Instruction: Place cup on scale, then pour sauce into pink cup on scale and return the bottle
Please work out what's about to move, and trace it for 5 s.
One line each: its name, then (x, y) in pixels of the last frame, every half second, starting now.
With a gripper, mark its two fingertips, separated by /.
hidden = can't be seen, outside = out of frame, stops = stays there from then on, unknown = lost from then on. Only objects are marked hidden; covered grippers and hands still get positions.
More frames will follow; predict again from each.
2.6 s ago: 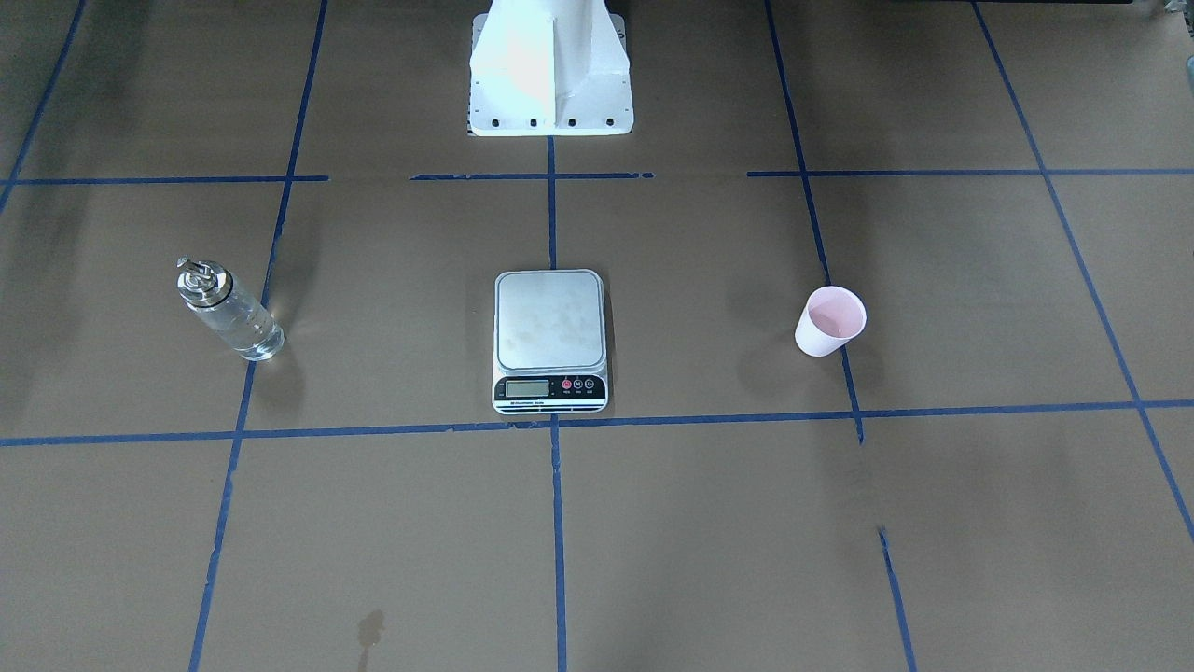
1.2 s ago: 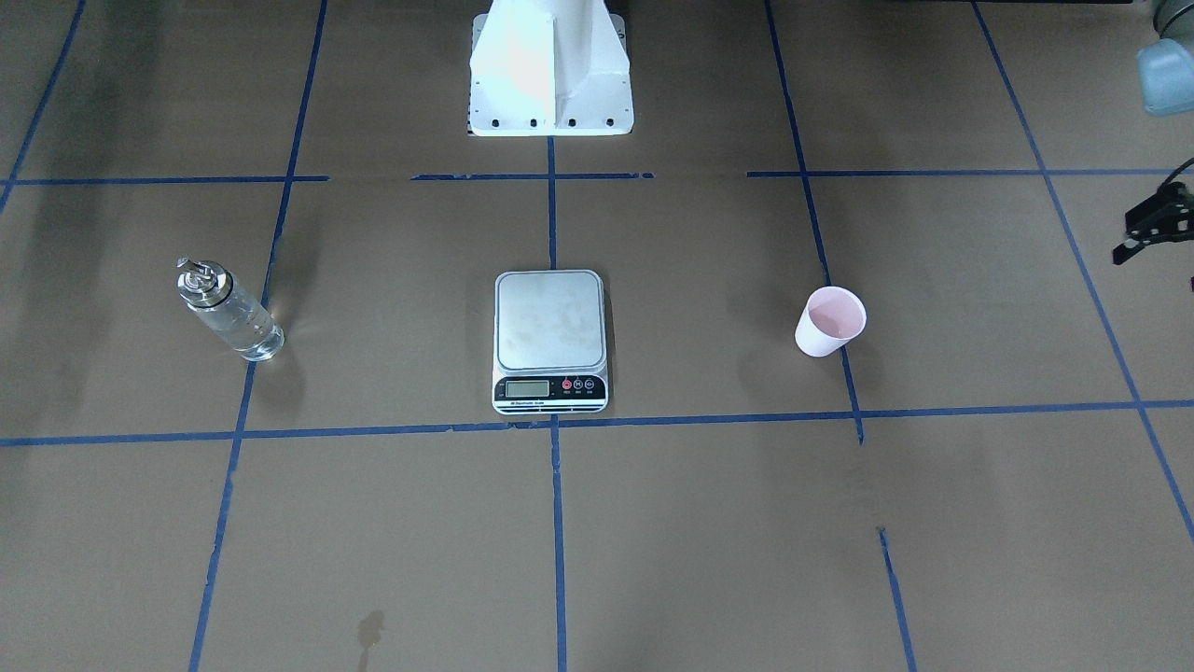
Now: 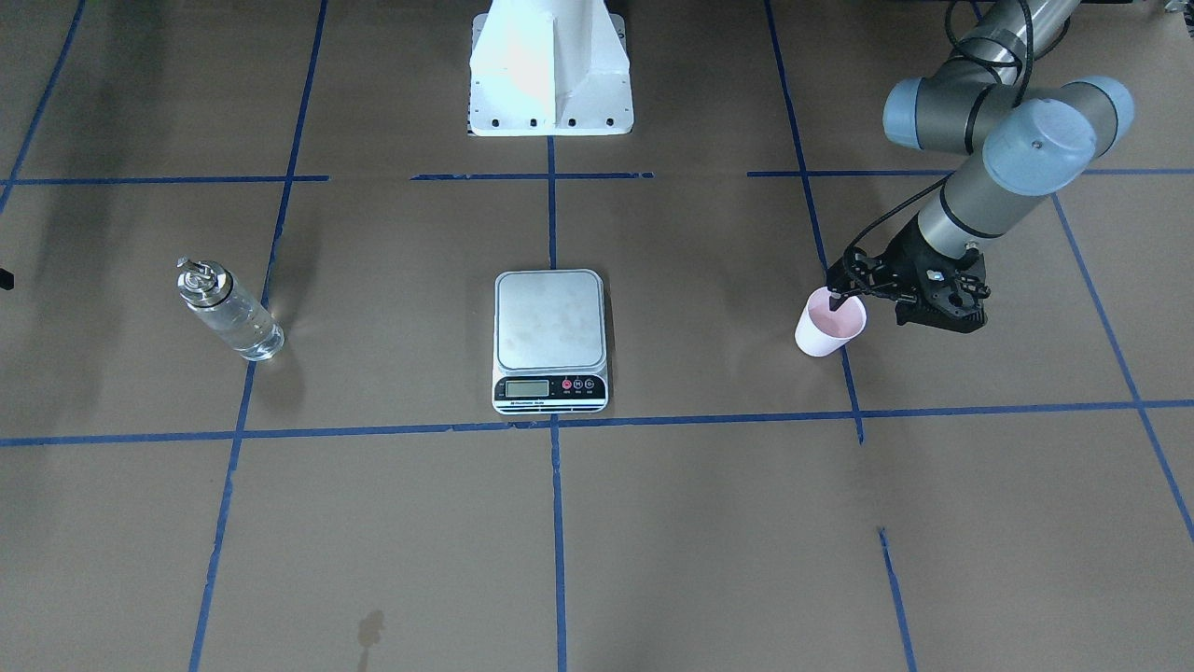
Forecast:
pink cup: (830, 321) (830, 321) (822, 317) (810, 310) (798, 303) (679, 304) (577, 305) (552, 304) stops
robot's left gripper: (892, 319)/(831, 304) (897, 323)/(836, 312) (878, 326)/(843, 320) (856, 325)/(852, 324) (814, 297)/(810, 297) (694, 286)/(691, 286) (595, 304)/(592, 304) (581, 295)/(578, 295) (573, 292)/(570, 292) (577, 293)/(568, 293) (575, 287)/(560, 287)

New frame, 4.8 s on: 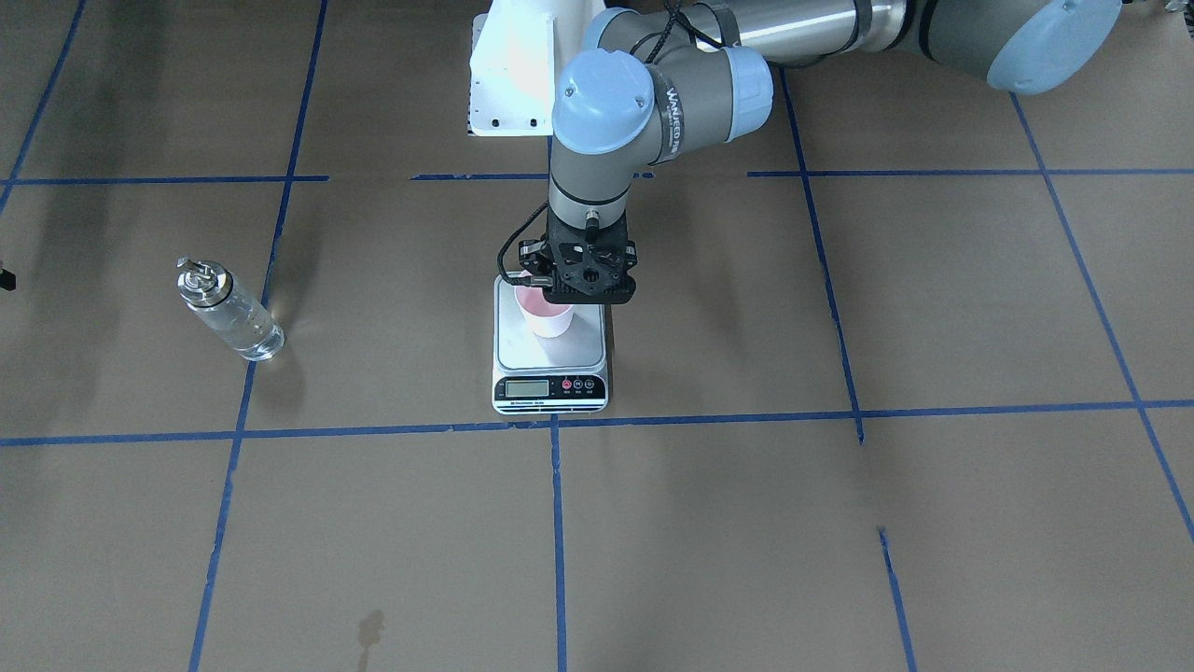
robot's left gripper: (577, 292)/(565, 292) (599, 277)/(567, 276) (694, 245)/(655, 242) (733, 244)/(693, 241) (737, 246)/(696, 243) (743, 247)/(701, 245) (746, 249)/(704, 247) (749, 252)/(706, 249) stops
robot's right gripper: (19, 281)/outside (22, 283)/outside (66, 279)/outside (164, 260)/(105, 286) (220, 231)/(160, 262) (237, 231)/(173, 254) (246, 242)/(178, 257) (270, 254)/(198, 264) (272, 270)/(199, 278) (286, 299)/(215, 303) (278, 306)/(206, 308)

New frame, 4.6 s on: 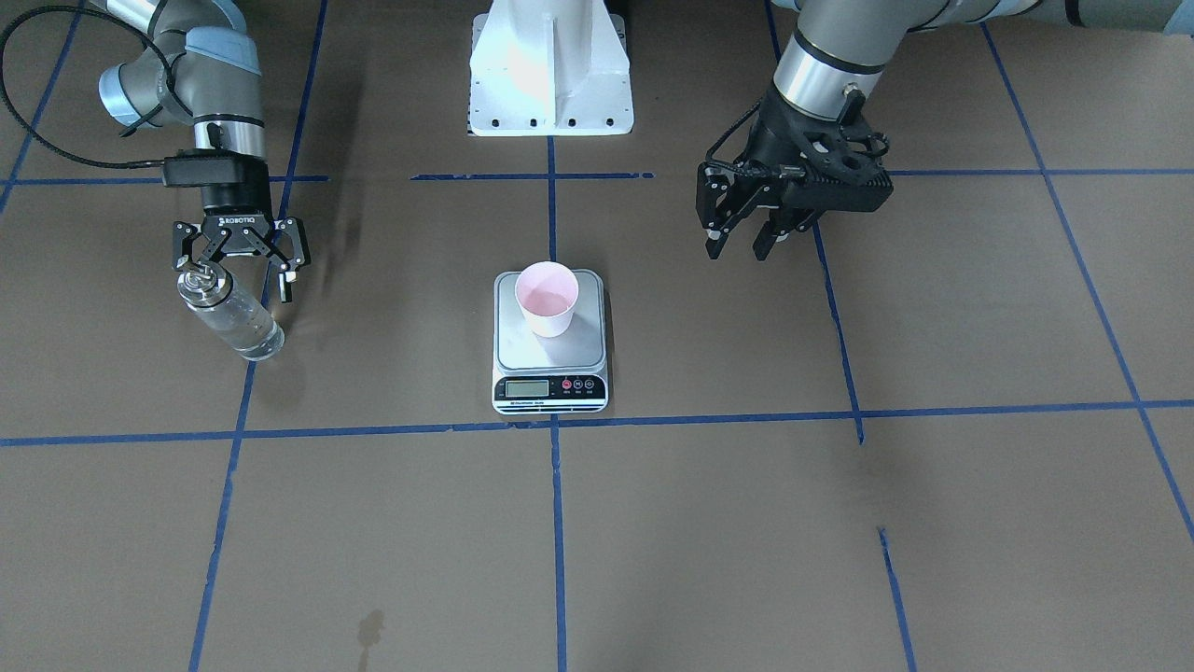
clear glass bottle with metal spout: (231, 310) (231, 310) (231, 310) (231, 310) (233, 307) (237, 301) (241, 295) (296, 280) (341, 265) (369, 248) (392, 238)
robot's left gripper: (755, 254)/(712, 252) (758, 254)/(715, 252) (760, 254)/(716, 252) (764, 253)/(721, 252) (766, 254)/(722, 254) (765, 254)/(721, 253) (770, 244)/(723, 242) (858, 241)/(803, 233) (916, 254)/(857, 244) (935, 263)/(874, 253) (944, 269)/(883, 259)
robot's right gripper: (285, 303)/(213, 306) (275, 307)/(203, 309) (271, 311)/(198, 312) (280, 328)/(208, 328) (274, 336)/(206, 335) (267, 340)/(216, 339) (277, 333)/(223, 333) (346, 328)/(287, 323) (364, 313)/(305, 303) (378, 293)/(325, 278) (384, 274)/(337, 255)

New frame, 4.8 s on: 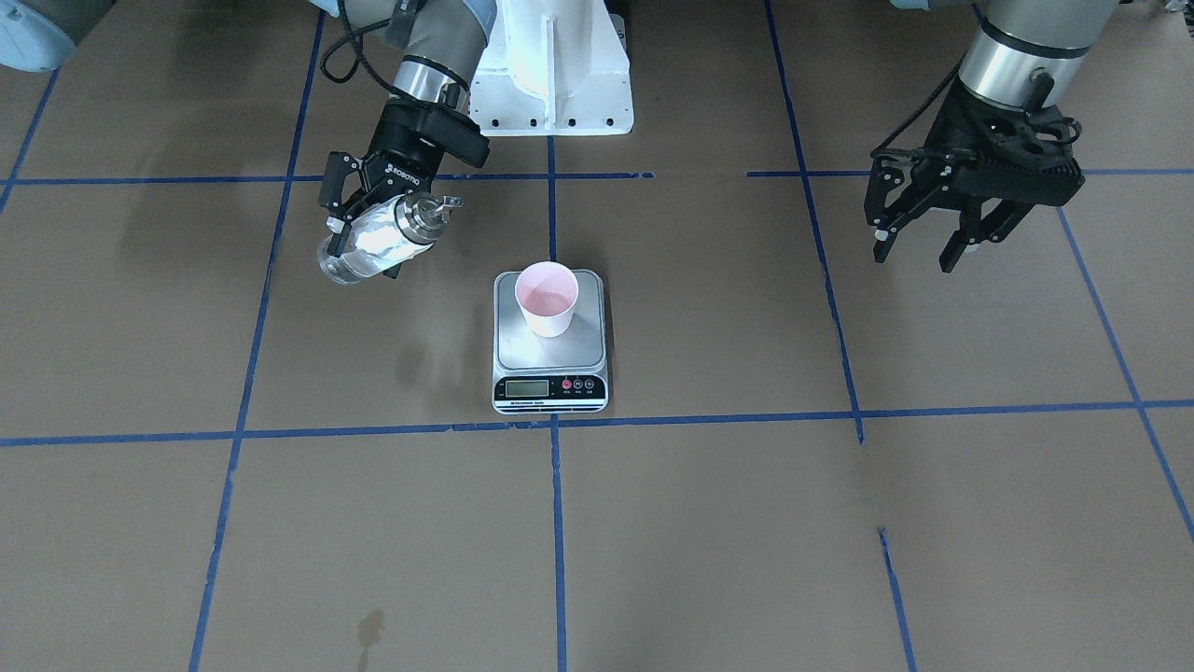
clear glass bottle with metal spout: (384, 239) (403, 237) (414, 247) (423, 258) (430, 266) (423, 261) (416, 255) (409, 250) (402, 247) (396, 243) (395, 239)
robot's left gripper: (940, 266)/(879, 256) (954, 281)/(893, 270) (988, 304)/(923, 291) stops
robot's right gripper: (383, 282)/(333, 265) (392, 274)/(349, 256) (394, 279)/(358, 263) (401, 284)/(371, 268) (408, 298)/(381, 282) (394, 296)/(370, 280) (385, 290)/(364, 274) (382, 279)/(363, 262) (371, 274)/(355, 257) (363, 270)/(349, 253) (354, 260)/(343, 242)

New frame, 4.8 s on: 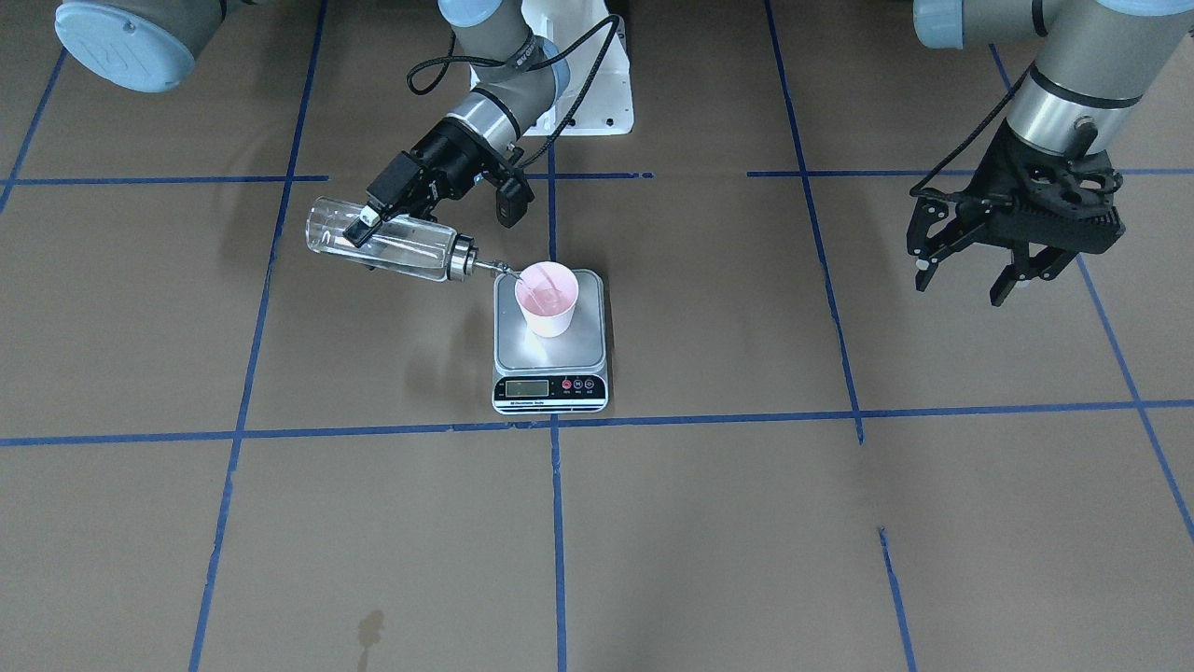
clear glass bottle with metal spout: (392, 241) (399, 238) (405, 235) (415, 236) (426, 241) (422, 246) (390, 251) (341, 257) (304, 267) (279, 280) (255, 293)
robot's right gripper: (356, 265)/(344, 247) (358, 257)/(346, 238) (371, 260)/(353, 238) (389, 270)/(365, 246) (414, 280)/(384, 258) (414, 281)/(372, 262) (399, 290)/(347, 274) (362, 303)/(307, 292) (305, 312)/(249, 303) (270, 314)/(218, 307) (285, 330)/(235, 323)

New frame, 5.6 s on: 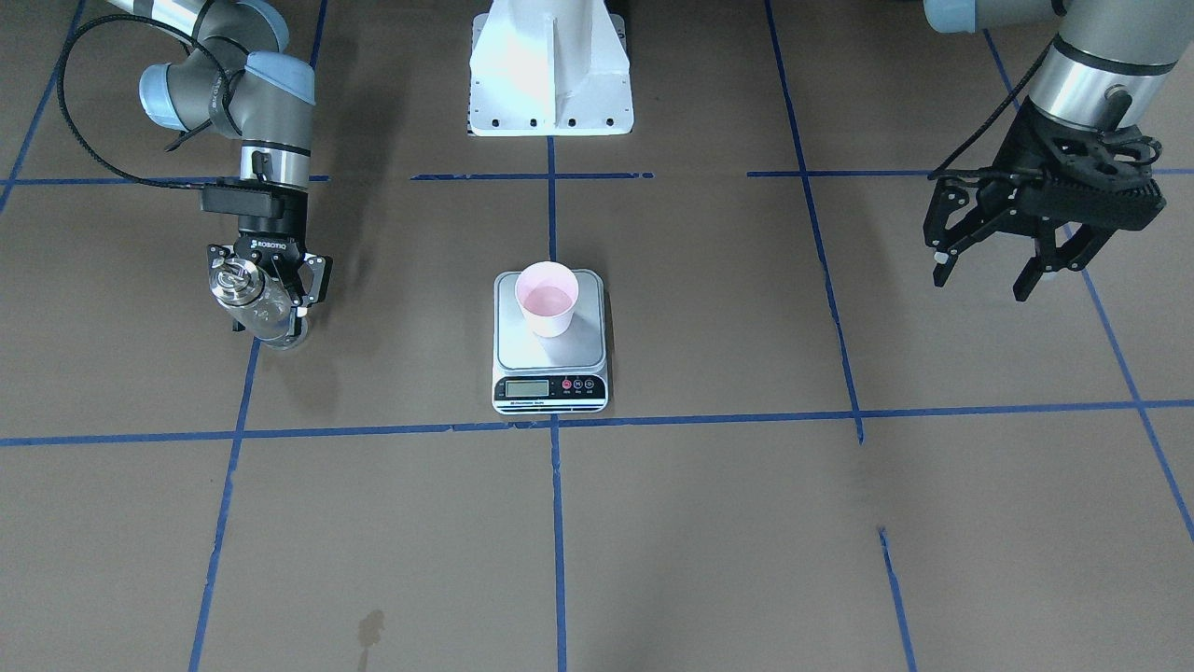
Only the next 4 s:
robot's right gripper: (292, 335)/(244, 329) (293, 335)/(238, 329) (298, 330)/(229, 323) (306, 318)/(236, 311) (301, 305)/(230, 299) (305, 281)/(236, 277) (274, 257)/(205, 254) (234, 248)/(166, 248) (161, 274)/(86, 276)

